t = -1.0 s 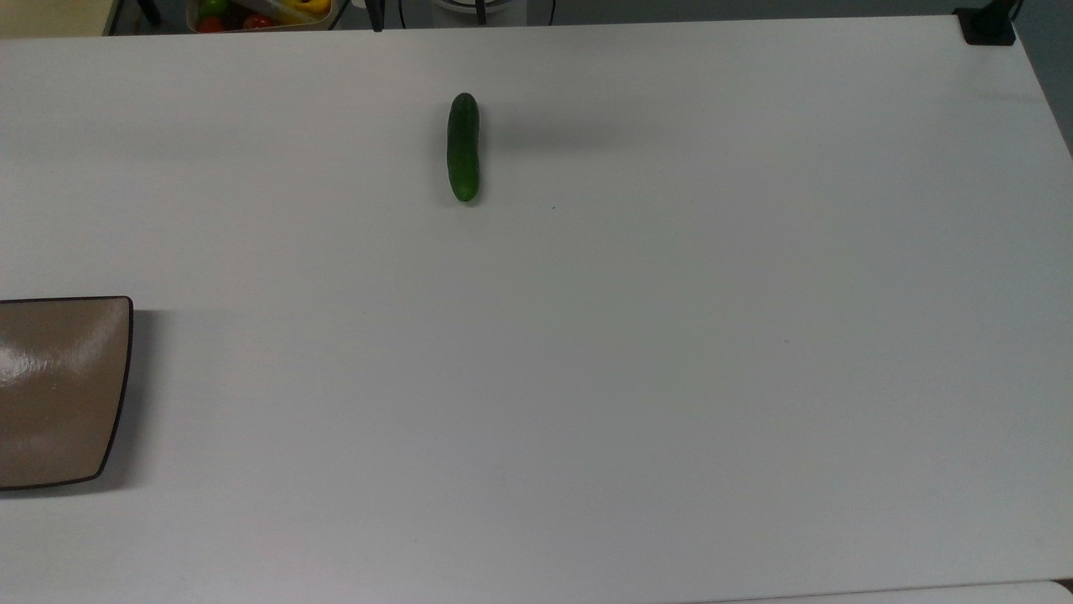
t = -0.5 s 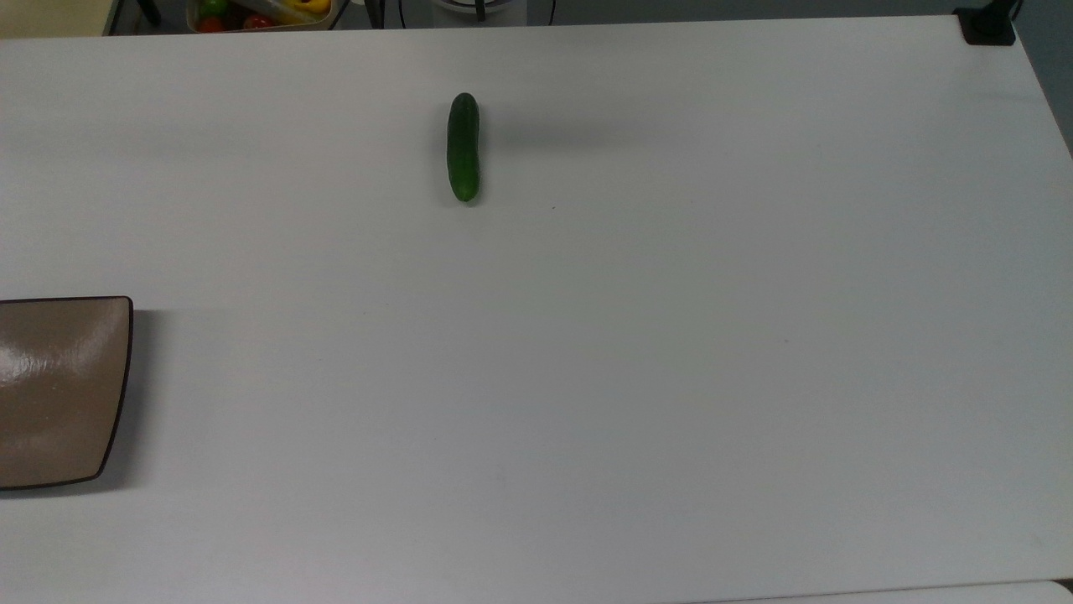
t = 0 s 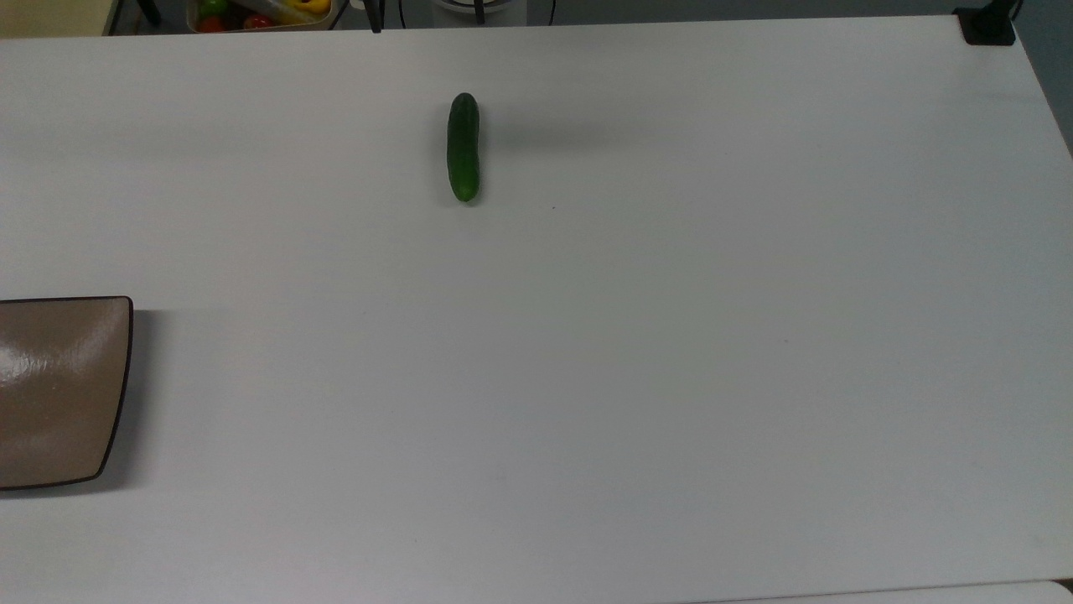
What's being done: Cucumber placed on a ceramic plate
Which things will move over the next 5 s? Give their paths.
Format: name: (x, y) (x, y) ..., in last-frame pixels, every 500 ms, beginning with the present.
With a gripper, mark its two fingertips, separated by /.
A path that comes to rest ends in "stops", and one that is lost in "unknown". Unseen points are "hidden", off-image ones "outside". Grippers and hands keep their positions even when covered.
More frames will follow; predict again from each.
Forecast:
green cucumber: (463, 148) (463, 148) (463, 148) (463, 148) (463, 148) (466, 149) (436, 126) (389, 102) (281, 152) (130, 268) (31, 353)
black robot gripper: (376, 32)/(481, 23) (395, 73)/(488, 61) (431, 103)/(512, 90) (441, 134)/(514, 123) (437, 147)/(501, 136) (447, 152)/(486, 144) (417, 127)/(456, 123) (367, 103)/(411, 94) (257, 157)/(305, 149) (105, 273)/(156, 272) (10, 354)/(56, 359)

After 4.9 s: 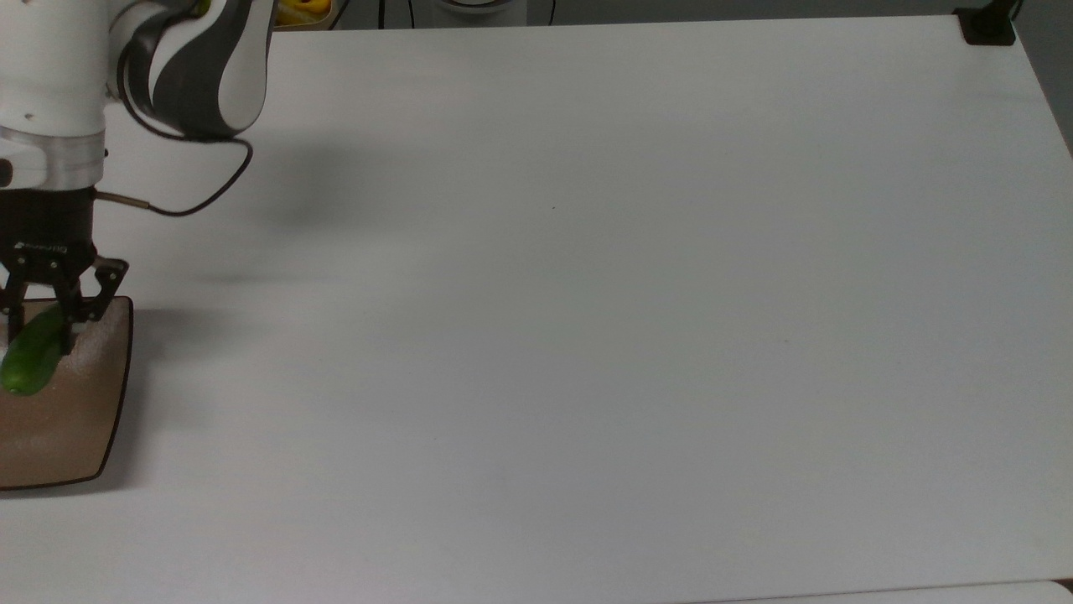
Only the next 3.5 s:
green cucumber: (39, 347) (9, 370) (10, 414) (27, 412) (27, 412) (33, 409) (14, 415) (29, 410)
black robot gripper: (13, 347)/(65, 352) (0, 372)/(31, 379) (0, 364)/(54, 378) (0, 310)/(48, 321) (34, 195)/(112, 204) (147, 42)/(256, 53) outside outside

